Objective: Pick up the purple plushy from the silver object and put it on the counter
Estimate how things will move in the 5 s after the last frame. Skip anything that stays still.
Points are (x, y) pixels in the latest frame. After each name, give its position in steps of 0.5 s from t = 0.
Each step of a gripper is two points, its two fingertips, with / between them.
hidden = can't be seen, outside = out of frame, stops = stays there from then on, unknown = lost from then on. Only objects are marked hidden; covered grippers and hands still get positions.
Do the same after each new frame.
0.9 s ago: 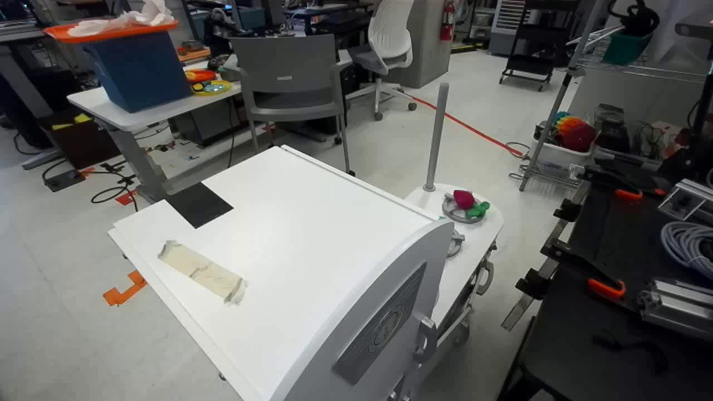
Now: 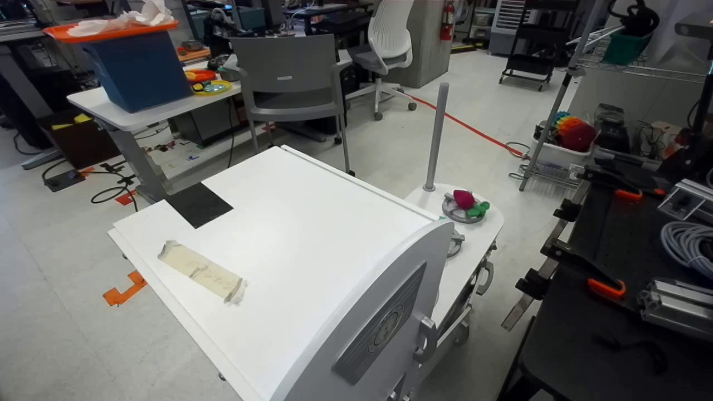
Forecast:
purple plushy with green leaves: (470, 204) (470, 204) (470, 204) (470, 204) (470, 204) (470, 204) (470, 204) (474, 204) (488, 209) (501, 224) (496, 233)
gripper: outside (608, 36)/(596, 48) (543, 105)/(532, 120) (499, 150)/(491, 165) (490, 169)/(480, 184) (487, 184)/(475, 198) (480, 191)/(467, 204) (472, 199)/(466, 205) (481, 205)/(479, 207) (501, 224)/(500, 227) (496, 233)/(494, 236)

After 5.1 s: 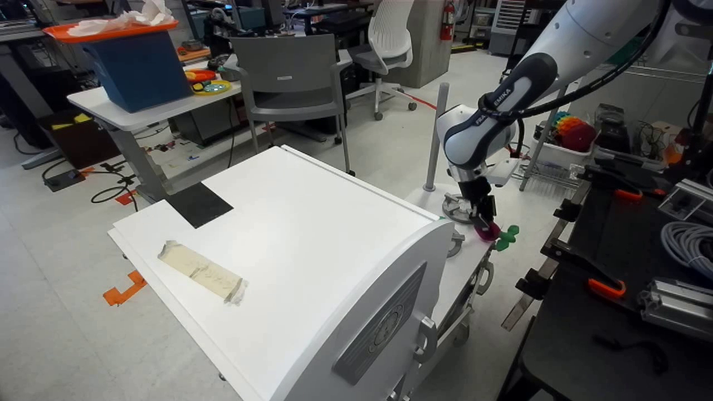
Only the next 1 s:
gripper: (494, 233)/(492, 235) (485, 225)/(480, 234) (499, 216)/(487, 231)

